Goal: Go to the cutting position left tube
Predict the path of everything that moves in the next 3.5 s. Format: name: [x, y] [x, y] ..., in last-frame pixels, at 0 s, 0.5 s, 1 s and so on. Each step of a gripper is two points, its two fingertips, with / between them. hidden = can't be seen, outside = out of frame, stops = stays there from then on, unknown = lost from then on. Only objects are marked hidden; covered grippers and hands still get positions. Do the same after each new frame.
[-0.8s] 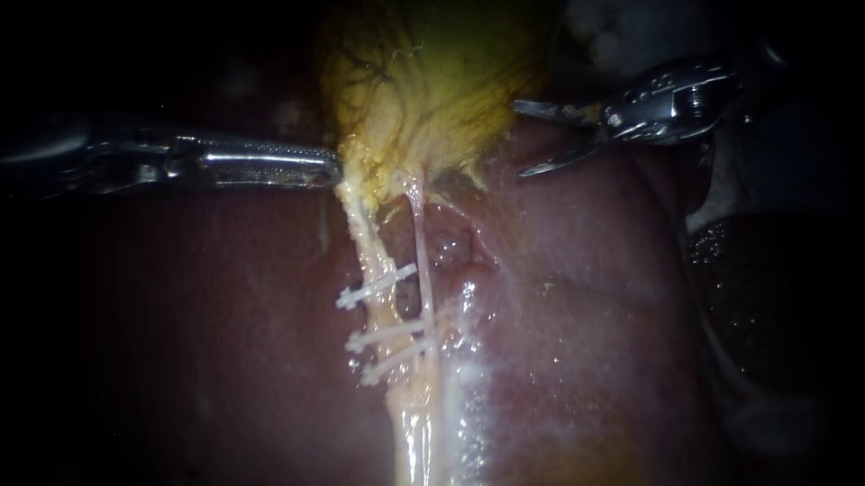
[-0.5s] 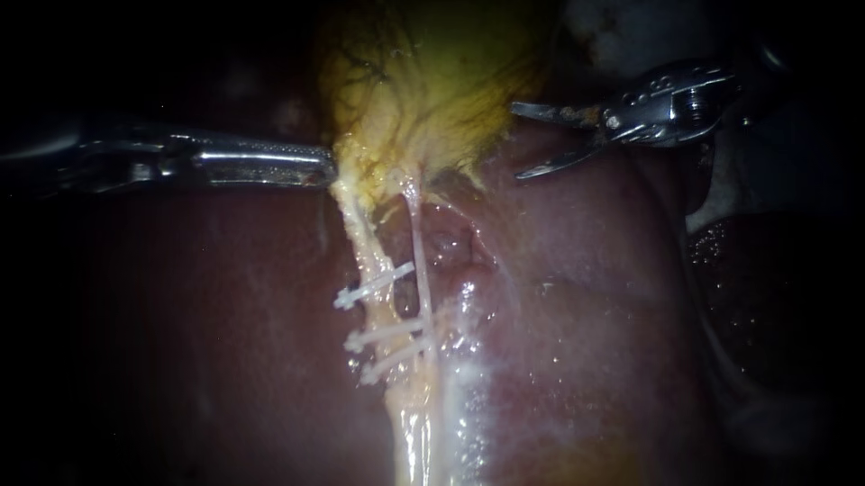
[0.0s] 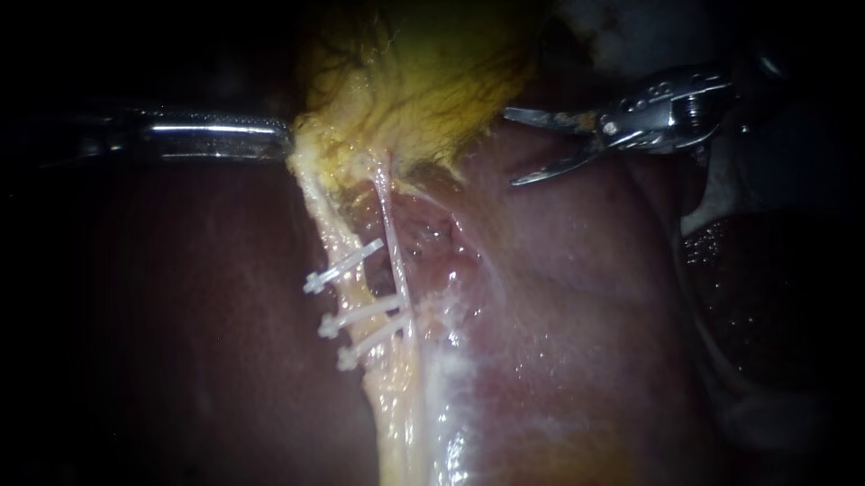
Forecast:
right gripper: [504, 113]/[511, 184] [452, 179]/[464, 248] [399, 245]/[416, 312] [369, 276]/[382, 337] [353, 285]/[356, 336] [320, 292]/[327, 336] [277, 295]/[301, 338] [266, 294]/[293, 337]

